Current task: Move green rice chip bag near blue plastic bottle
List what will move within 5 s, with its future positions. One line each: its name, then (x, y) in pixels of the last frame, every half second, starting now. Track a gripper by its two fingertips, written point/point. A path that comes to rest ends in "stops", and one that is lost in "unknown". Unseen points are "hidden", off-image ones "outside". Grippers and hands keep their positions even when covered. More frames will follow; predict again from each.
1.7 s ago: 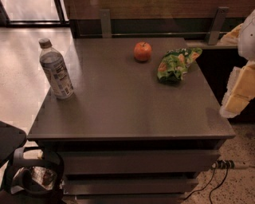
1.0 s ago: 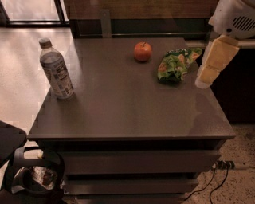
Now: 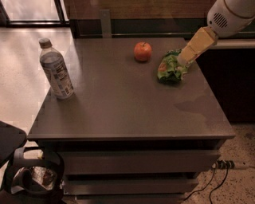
green rice chip bag: (177, 65) (177, 65) (177, 65) (177, 65) (177, 64) (177, 64) (177, 64) (178, 64) (177, 64) (177, 63) (187, 60)
robot gripper with yellow fingers: (181, 63)/(214, 43) (179, 62)/(213, 43) (173, 58)/(210, 41) (165, 54)/(206, 40) (158, 53)/(205, 43) (156, 59)/(201, 50) (155, 65)/(197, 57) (156, 70)/(193, 63) (157, 72)/(187, 65) (158, 71)/(187, 65) (167, 67)/(192, 60)

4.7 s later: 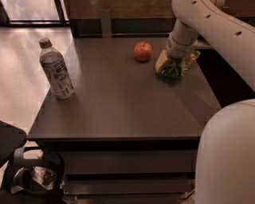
green rice chip bag: (177, 63) (191, 58) (206, 52) (211, 50) (197, 54) (184, 57) (168, 63) (159, 63) (139, 63) (121, 69) (104, 81)
robot gripper with yellow fingers: (158, 71)/(187, 65) (172, 65)/(195, 57) (186, 58)/(202, 50) (193, 57)/(204, 46) (186, 68)/(195, 51) (179, 78)/(186, 56) (169, 90)/(175, 63) (161, 89)/(167, 62) (143, 90)/(147, 62) (128, 95)/(129, 67) (115, 106)/(114, 76)

